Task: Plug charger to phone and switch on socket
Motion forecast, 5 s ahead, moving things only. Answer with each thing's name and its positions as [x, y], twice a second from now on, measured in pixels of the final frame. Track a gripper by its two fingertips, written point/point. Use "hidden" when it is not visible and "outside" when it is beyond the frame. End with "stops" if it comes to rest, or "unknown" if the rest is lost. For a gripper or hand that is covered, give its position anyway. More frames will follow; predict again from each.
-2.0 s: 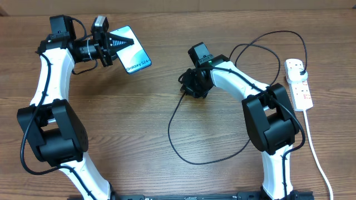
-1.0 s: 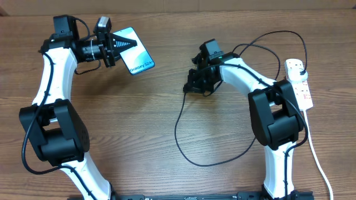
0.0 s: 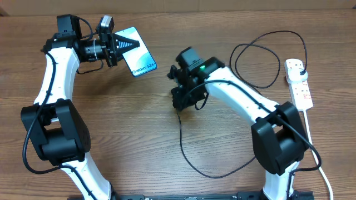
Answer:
Galaxy S24+ phone: [136, 52] [136, 52] [136, 52] [136, 52] [136, 52] [136, 52] [136, 52] [138, 53] [147, 55] [151, 56] [155, 57]
black charging cable connector: [177, 106] [184, 105] [190, 104] [191, 106] [192, 107] [190, 108] [184, 102] [175, 97] [165, 95] [168, 88] [170, 87]
robot's left gripper: [138, 44]/[138, 44] [138, 44]/[138, 43] [138, 44]/[138, 43] [138, 44]/[138, 43] [138, 44]/[138, 43] [138, 44]/[138, 44] [138, 44]/[138, 44] [141, 45]/[141, 44] [153, 47]/[153, 47] [155, 48]/[155, 48] [160, 49]/[160, 49]
robot's right gripper: [177, 105]/[177, 105] [178, 107]/[188, 106] [181, 105]/[195, 107] [186, 108]/[201, 110] [187, 108]/[198, 110] [189, 110]/[192, 110] [187, 112]/[187, 112] [175, 107]/[175, 107] [165, 103]/[165, 103] [171, 93]/[171, 93] [171, 94]/[172, 94]

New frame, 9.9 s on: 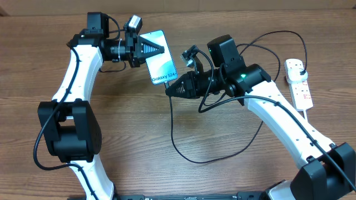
Galaxy S24+ phone: [159, 57] [162, 63] [159, 71] [148, 83] [136, 96] [138, 99] [140, 102] [140, 102] [141, 102] [144, 103] [145, 103]
black charging cable connector: [167, 86] [170, 92] [165, 100] [151, 111] [136, 122] [138, 124] [140, 126] [140, 126] [141, 126] [145, 127] [146, 127]
robot's left gripper: [164, 50]/[164, 50] [168, 51]/[168, 51] [163, 72]/[163, 72] [142, 86]/[142, 86] [142, 92]/[142, 92] [145, 97]/[145, 97] [145, 98]/[145, 98] [142, 100]/[147, 98] stops
robot's right gripper: [169, 91]/[169, 91] [169, 87]/[174, 87] [182, 95]/[194, 97] [185, 96]/[199, 97] [187, 99]/[203, 100] [188, 99]/[203, 100] stops

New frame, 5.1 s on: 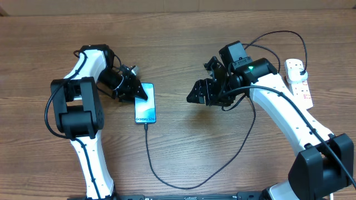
robot's left gripper: [140, 102]/[147, 98] [131, 101]/[142, 96] [106, 67]/[124, 61] [93, 60]/[121, 50] stops
robot's right gripper: [189, 100]/[205, 102] [190, 100]/[205, 102] [204, 96]/[219, 97] [238, 95]/[268, 93] [255, 121]/[289, 118] [262, 96]/[298, 95] [255, 109]/[285, 105] [245, 115]/[273, 109] stops

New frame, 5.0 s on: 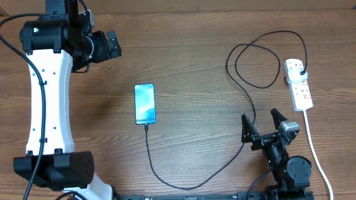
robot's left gripper: [91, 61]/[119, 51] [90, 72]/[120, 64] [96, 96]/[126, 93] [98, 111]/[129, 113] [100, 115]/[130, 120] stops

